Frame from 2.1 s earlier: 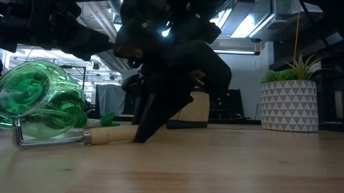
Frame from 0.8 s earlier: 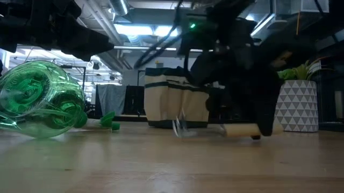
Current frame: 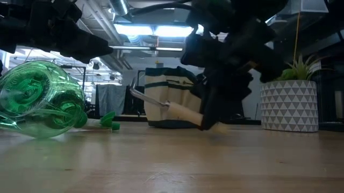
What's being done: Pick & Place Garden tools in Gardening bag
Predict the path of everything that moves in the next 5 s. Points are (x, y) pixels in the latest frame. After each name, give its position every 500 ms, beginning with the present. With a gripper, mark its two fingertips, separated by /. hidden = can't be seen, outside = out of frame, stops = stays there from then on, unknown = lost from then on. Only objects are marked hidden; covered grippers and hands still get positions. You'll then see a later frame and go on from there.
hand rake with wooden handle: (177, 109) (167, 102) (153, 84) (138, 53) (166, 10) (172, 1) (171, 1) (170, 8) (178, 32) (188, 49) (185, 61)
robot's right gripper: (209, 98)/(204, 101) (197, 92)/(194, 95) (176, 75)/(174, 79) (149, 41)/(149, 48) outside outside outside (172, 5)/(173, 8) (187, 33)/(187, 32) (201, 42)/(200, 39) (198, 51)/(195, 47)

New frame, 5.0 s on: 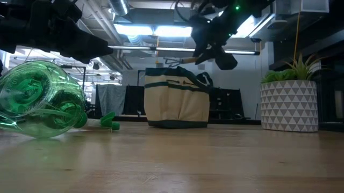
hand rake with wooden handle: (185, 61) (185, 68) (188, 72) (188, 72) (188, 73) (187, 72) (182, 65) (181, 65) (181, 67) (181, 69) (181, 71)
beige and green gardening bag: (177, 98) (177, 98) (177, 98) (177, 98) (177, 98) (177, 98) (172, 98) (170, 98) (172, 98) (173, 98) (175, 99)
robot's right gripper: (198, 51)/(195, 47) (197, 57)/(194, 53) (200, 61)/(197, 57) (200, 61)/(197, 57) (200, 61)/(196, 56) (199, 61)/(196, 56) (197, 51)/(195, 47) (197, 47)/(195, 43) (207, 54)/(204, 51) (198, 50)/(196, 46) (198, 54)/(195, 50)

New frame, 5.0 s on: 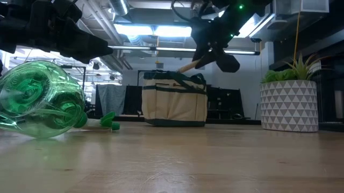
robot's right gripper: (198, 54)/(195, 50) (192, 52)/(190, 45) (189, 44)/(190, 38) (175, 20)/(178, 29) outside/(199, 7) outside outside/(194, 18) (165, 27)/(160, 47) (155, 27)/(149, 44) (148, 8)/(143, 29) outside

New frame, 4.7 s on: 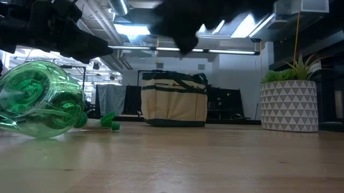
robot's left gripper: (112, 51)/(107, 46) (112, 51)/(107, 46) (112, 51)/(107, 46) (112, 51)/(107, 46) (112, 51)/(107, 46) (112, 52)/(107, 46) (112, 51)/(107, 46) (112, 52)/(107, 46) (112, 51)/(107, 46) (112, 52)/(107, 46) (110, 45)/(104, 34)
robot's right gripper: outside outside outside/(262, 5) outside/(267, 9) (295, 3)/(278, 16) (303, 48)/(285, 55) (294, 33)/(277, 39) stops

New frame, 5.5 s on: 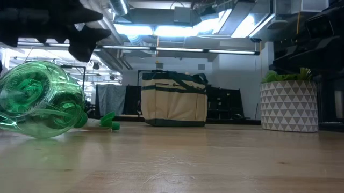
green spray bottle: (48, 102) (48, 102) (48, 102) (39, 104) (30, 106) (33, 100) (40, 92) (76, 68) (114, 59) (146, 41) (159, 43)
robot's left gripper: (109, 32)/(102, 18) (124, 47)/(113, 41) (125, 98)/(119, 96) (114, 111)/(105, 114) (97, 114)/(87, 119) (89, 115)/(87, 116) (106, 110)/(106, 111) (123, 80)/(122, 80) (142, 70)/(142, 70) (154, 36)/(154, 36) (145, 31)/(146, 31)

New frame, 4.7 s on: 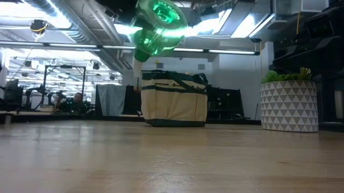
green spray bottle: (157, 32) (160, 41) (173, 40) (183, 46) (171, 61) (172, 72) (176, 75) hidden hidden hidden hidden
robot's left gripper: (152, 28)/(152, 28) (144, 34)/(144, 34) (160, 27)/(161, 27) (181, 28)/(181, 28) (178, 37)/(178, 37) (177, 60)/(177, 60) (191, 54)/(191, 55) (196, 52)/(194, 56) (189, 26)/(190, 34) (171, 41)/(179, 37) (165, 67)/(172, 61)

